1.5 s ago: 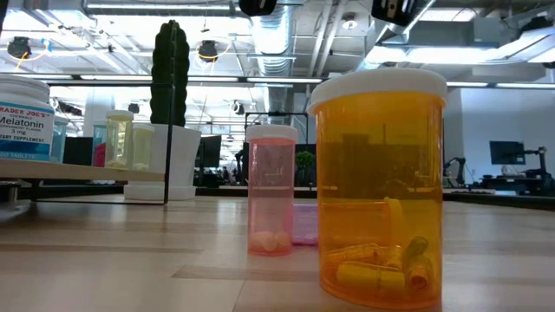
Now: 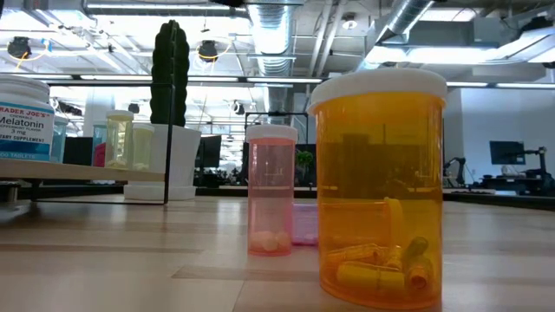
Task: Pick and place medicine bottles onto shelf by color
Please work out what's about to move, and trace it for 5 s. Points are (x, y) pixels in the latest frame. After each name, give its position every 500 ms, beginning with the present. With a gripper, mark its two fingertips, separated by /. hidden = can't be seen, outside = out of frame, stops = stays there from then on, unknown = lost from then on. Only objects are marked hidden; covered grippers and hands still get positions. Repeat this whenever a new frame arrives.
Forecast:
robot's right gripper: outside outside/(446, 6) outside/(434, 11) outside/(416, 8) outside/(411, 13) outside/(412, 12) outside/(412, 12) outside/(412, 12) outside outside/(400, 23) (352, 34)/(353, 78)

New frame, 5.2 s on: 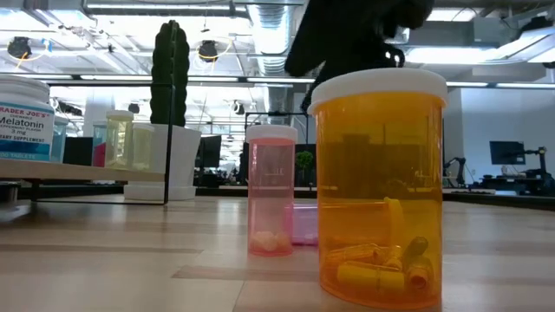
pink pill bottle with white cap: (271, 191) (271, 191) (253, 188) (245, 189) (245, 189) (244, 188) (244, 185) hidden hidden hidden hidden
large orange pill bottle: (379, 189) (379, 189) (394, 188) (397, 189) stops
robot's right gripper: (302, 71)/(317, 111) (292, 60)/(304, 112) (269, 113)/(285, 151) (241, 115)/(265, 147) (233, 110)/(257, 145) (224, 156)/(250, 181) (226, 163)/(238, 175) (215, 36)/(227, 63) outside outside outside

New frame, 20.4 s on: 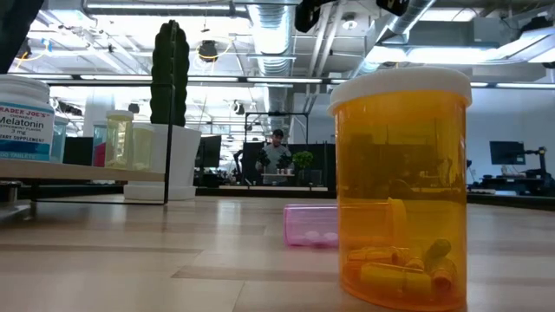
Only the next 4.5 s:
pink pill bottle with white cap: hidden hidden hidden (280, 26) (212, 28) (110, 19) (67, 48) hidden hidden hidden
robot's left gripper: outside outside outside (314, 19)/(320, 3) (230, 34)/(237, 22) outside (55, 30)/(65, 24) (74, 84)/(85, 76) (77, 50)/(89, 34) outside
robot's right gripper: outside outside outside/(387, 3) outside/(413, 5) outside/(411, 13) outside/(403, 10) outside/(384, 16) (370, 16)/(372, 37) stops

